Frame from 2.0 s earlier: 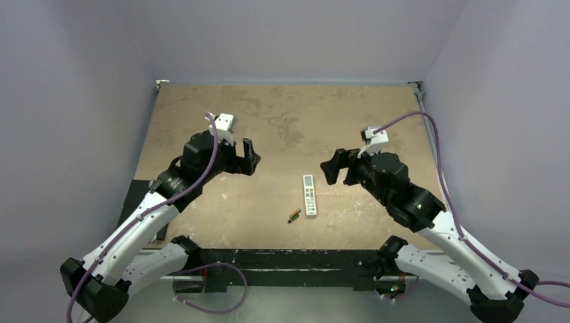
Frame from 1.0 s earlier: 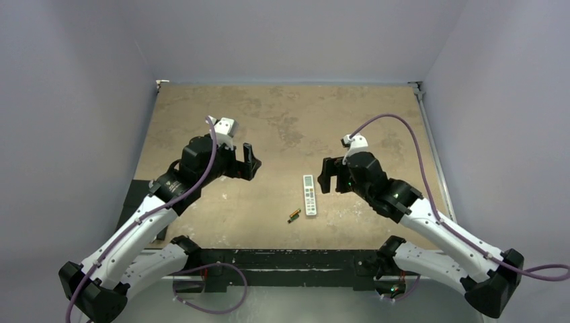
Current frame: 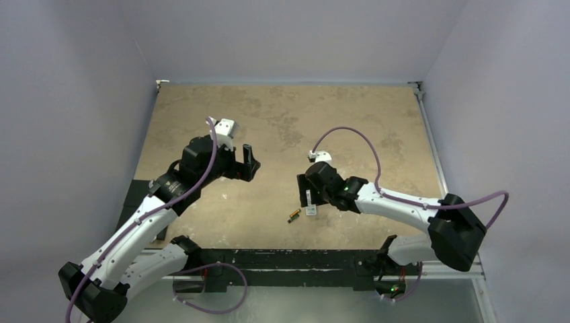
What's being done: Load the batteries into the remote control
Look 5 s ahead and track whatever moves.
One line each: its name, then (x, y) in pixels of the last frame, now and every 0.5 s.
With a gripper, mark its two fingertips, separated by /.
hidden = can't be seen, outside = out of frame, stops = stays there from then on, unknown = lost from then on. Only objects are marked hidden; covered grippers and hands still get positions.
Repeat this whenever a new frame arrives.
white remote control: (310, 195) (310, 195) (310, 195) (307, 192) (302, 188) (295, 191) (288, 194) (283, 195) (277, 198) stops
robot's left gripper: (234, 156)/(259, 163) (233, 156)/(259, 163) (233, 156)/(259, 163) (233, 156)/(259, 163) (239, 158)/(264, 167) (257, 165)/(275, 176) (271, 172)/(281, 181) (273, 174)/(274, 185) (275, 174)/(270, 185) (274, 177)/(269, 185) (274, 178)/(273, 181)
robot's right gripper: (301, 198)/(322, 194) (301, 203)/(319, 201) (303, 203)/(317, 201) (306, 204)/(316, 203) (303, 197)/(313, 194) (296, 204)/(304, 199) (291, 208)/(297, 202) (287, 208)/(291, 203) (280, 211)/(282, 206) stops

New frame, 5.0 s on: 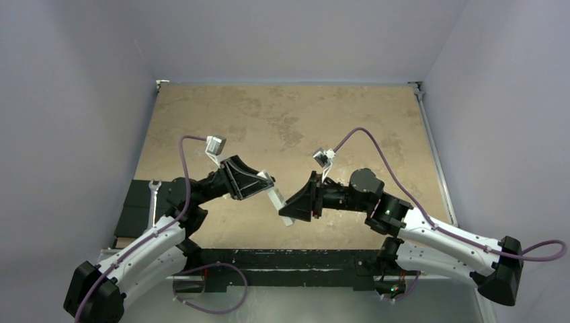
white remote control: (276, 199) (277, 195) (274, 193) (273, 194) (273, 195) (274, 195) (279, 195) (285, 196) (284, 207) (281, 219) (279, 217)
white battery cover: hidden hidden hidden hidden hidden hidden hidden (293, 207) (295, 218) (292, 228) (291, 228)
robot's left gripper: (274, 178)/(273, 181) (272, 176)/(274, 177) (268, 179)/(273, 176) (267, 181)/(271, 178) (267, 182)/(271, 178) (268, 183)/(273, 180) (264, 184)/(276, 179) (267, 182)/(279, 186) (269, 189)/(277, 200) (271, 198)/(273, 211) (269, 206)/(271, 214)
robot's right gripper: (280, 210)/(282, 204) (281, 202)/(295, 190) (274, 208)/(291, 195) (273, 209)/(287, 199) (278, 207)/(283, 204) (279, 208)/(284, 204) (282, 208)/(287, 204) (292, 208)/(297, 204) (294, 219)/(296, 214) (290, 229)/(291, 224) (287, 228)/(289, 223)

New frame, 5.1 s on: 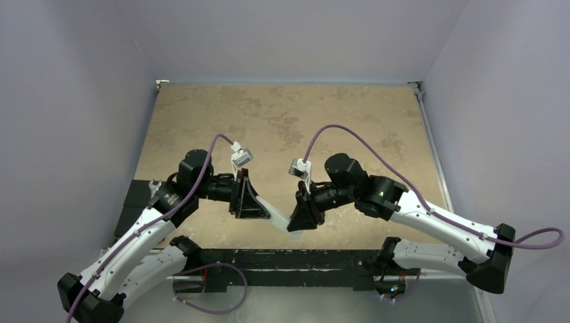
white remote control: (279, 217) (279, 217) (278, 213) (277, 203) (277, 193) (277, 187) (277, 185) (277, 184) (277, 184) (276, 182) (269, 179)
white battery cover: (291, 228) (291, 228) (290, 224) (291, 211) (292, 197) (292, 190) (292, 188) (295, 188) (302, 188) (307, 187) (310, 182)
robot's left gripper: (268, 207)/(270, 214) (269, 209)/(270, 213) (270, 209)/(270, 212) (270, 200)/(271, 202) (267, 189)/(269, 191) (267, 185)/(269, 186) (269, 183)/(270, 184) (270, 184)/(271, 184) (270, 184)/(271, 184) (268, 181)/(268, 181) (260, 177)/(263, 176)
robot's right gripper: (288, 227)/(289, 223) (288, 227)/(289, 223) (288, 226)/(289, 221) (292, 218)/(301, 204) (294, 201)/(307, 197) (292, 190)/(302, 189) (292, 187)/(300, 187) (297, 188)/(301, 188) (304, 191)/(307, 191) (309, 192)/(309, 192) (314, 184)/(314, 184)

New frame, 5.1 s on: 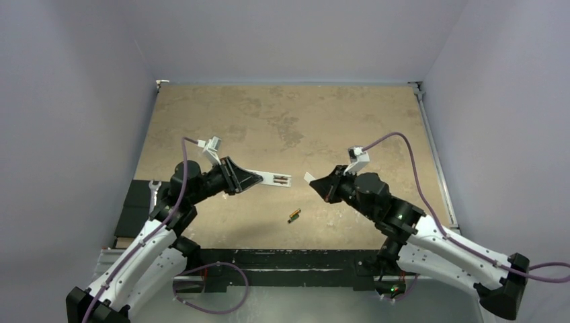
white remote control: (267, 178) (264, 182) (263, 183) (264, 184) (265, 185) (265, 185) (264, 190) (264, 198) (266, 202) (266, 206) (265, 208)
robot's left gripper: (259, 177)/(261, 177) (256, 181)/(259, 180) (256, 181)/(258, 181) (256, 183)/(259, 183) (256, 183)/(259, 183) (256, 184)/(259, 183) (256, 188)/(259, 188) (257, 196)/(260, 195) (259, 202)/(261, 200) (255, 208)/(262, 203) (250, 213)/(262, 205)
robot's right gripper: (312, 182)/(312, 182) (307, 182)/(307, 182) (308, 184)/(308, 184) (308, 186)/(309, 187) (308, 187)/(313, 189) (309, 181)/(320, 186) (316, 179)/(329, 182) (313, 187)/(325, 188) (305, 201)/(317, 199) (305, 203)/(317, 202) (302, 206)/(314, 201)

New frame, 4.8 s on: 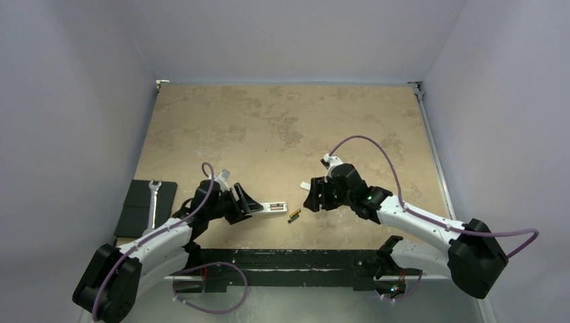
robot's left gripper: (251, 213)/(262, 207) (247, 213)/(261, 206) (240, 208)/(256, 201) (238, 202)/(254, 196) (237, 184)/(254, 181) (234, 179)/(252, 180) stops
robot's right gripper: (304, 204)/(317, 201) (298, 208)/(311, 202) (296, 209)/(309, 203) (294, 212)/(305, 204) (291, 206)/(301, 197) (297, 210)/(302, 197) (303, 214)/(302, 201) (303, 214)/(301, 204) (302, 214)/(299, 205) (300, 214)/(297, 206) (298, 217)/(295, 210)

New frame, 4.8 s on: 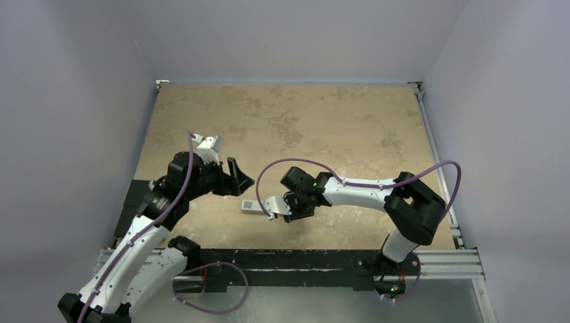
dark green battery: (293, 219) (292, 220) (294, 230) (297, 242) (298, 248) stops
robot's left gripper: (235, 178)/(253, 180) (235, 177)/(253, 180) (234, 177)/(253, 180) (233, 178)/(252, 179) (232, 188)/(250, 185) (232, 198)/(249, 192) stops
robot's right gripper: (299, 216)/(297, 208) (296, 218)/(295, 213) (296, 215)/(296, 215) (295, 213)/(295, 212) (288, 206)/(288, 206) (284, 205)/(284, 204) (281, 204)/(281, 203) stops

